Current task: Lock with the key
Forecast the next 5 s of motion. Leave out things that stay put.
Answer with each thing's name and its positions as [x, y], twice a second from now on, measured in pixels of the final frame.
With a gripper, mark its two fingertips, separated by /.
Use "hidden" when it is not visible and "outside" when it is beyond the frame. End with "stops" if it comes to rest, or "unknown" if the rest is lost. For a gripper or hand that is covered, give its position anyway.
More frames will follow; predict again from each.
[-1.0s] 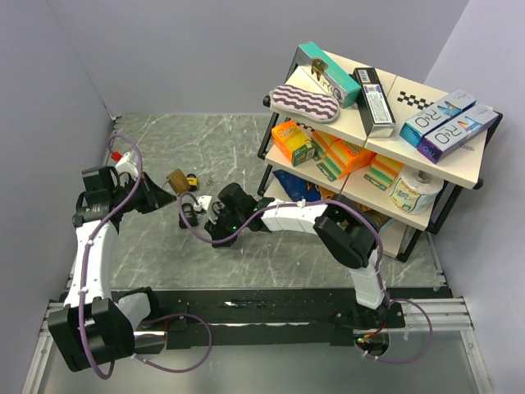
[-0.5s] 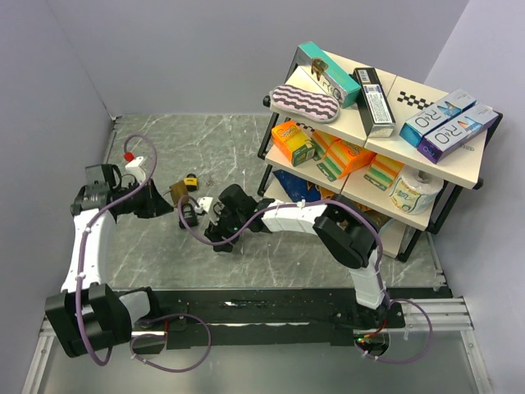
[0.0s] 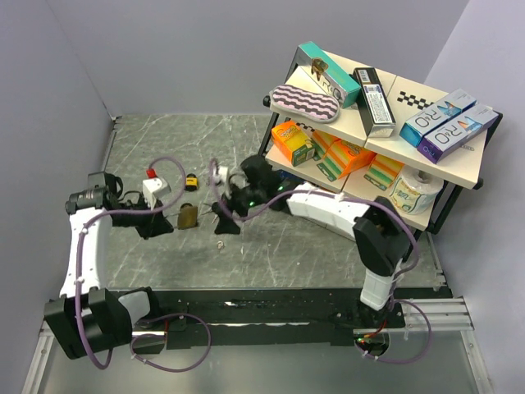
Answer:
brass padlock: [185, 218] [194, 228] [200, 227] [206, 219] [199, 210] [188, 202] [188, 205] [187, 219] [186, 245] [189, 250] [189, 251]
robot's left gripper: [172, 228]/[173, 228] [181, 236]/[181, 237] [185, 237]/[185, 238] [181, 212]/[191, 228] [174, 198]/[187, 188] [183, 201]/[196, 187] [187, 203]/[196, 189] [179, 226]/[192, 212] [177, 251]/[195, 243] [179, 255]/[199, 251] [179, 256]/[199, 252]
robot's right gripper: [215, 233]/[219, 210] [208, 244]/[205, 221] [203, 240]/[201, 226] [205, 232]/[205, 228] [200, 200]/[202, 198] [188, 203]/[190, 200] [187, 201]/[190, 199] [187, 216]/[201, 200] [209, 213]/[222, 197] [214, 210]/[226, 195] [217, 213]/[229, 198]

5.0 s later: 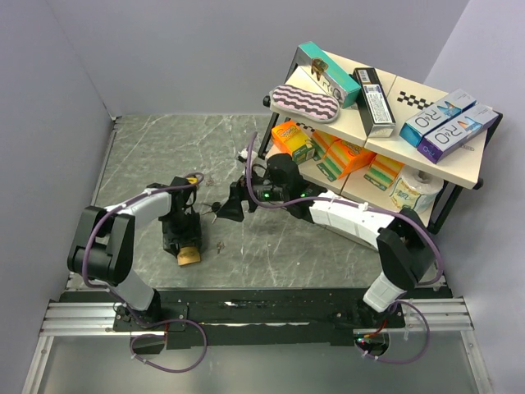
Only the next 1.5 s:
robot's left gripper: [179, 256]/[199, 252] [178, 242]/[204, 236] [167, 183]/[191, 175] [155, 191]/[182, 187]
robot's right gripper: [217, 213]/[229, 198] [220, 216]/[230, 198] [242, 215]/[251, 188] [263, 230]/[271, 199]

